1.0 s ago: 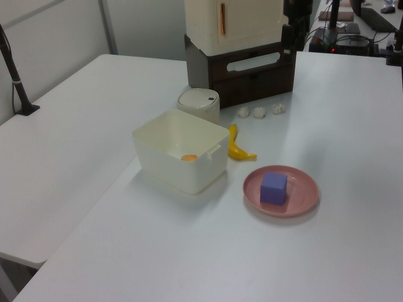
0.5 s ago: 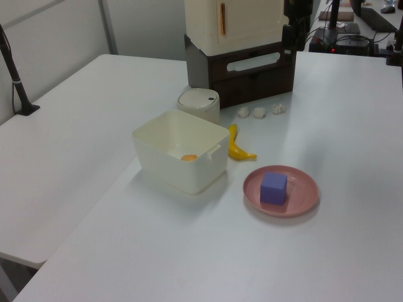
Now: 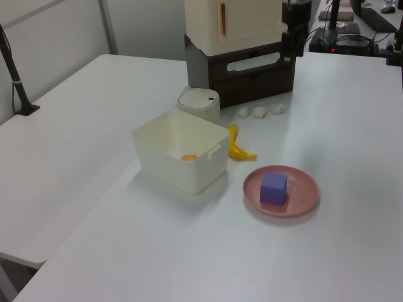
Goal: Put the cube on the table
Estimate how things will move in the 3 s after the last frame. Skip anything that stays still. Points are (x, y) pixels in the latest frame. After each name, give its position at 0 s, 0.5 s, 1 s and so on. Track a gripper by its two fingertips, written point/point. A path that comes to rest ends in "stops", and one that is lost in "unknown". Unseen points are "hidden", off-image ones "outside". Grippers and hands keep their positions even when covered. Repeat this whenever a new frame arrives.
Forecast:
purple cube: (274, 188) (274, 188) (274, 188) (274, 189) (276, 158) (278, 131) (281, 127)
gripper: (299, 59)/(289, 70) (289, 89)/(283, 104) (280, 144)/(276, 162) (276, 178)/(270, 199) (277, 168)/(275, 180) (281, 121)/(279, 131) (279, 122)/(276, 134)

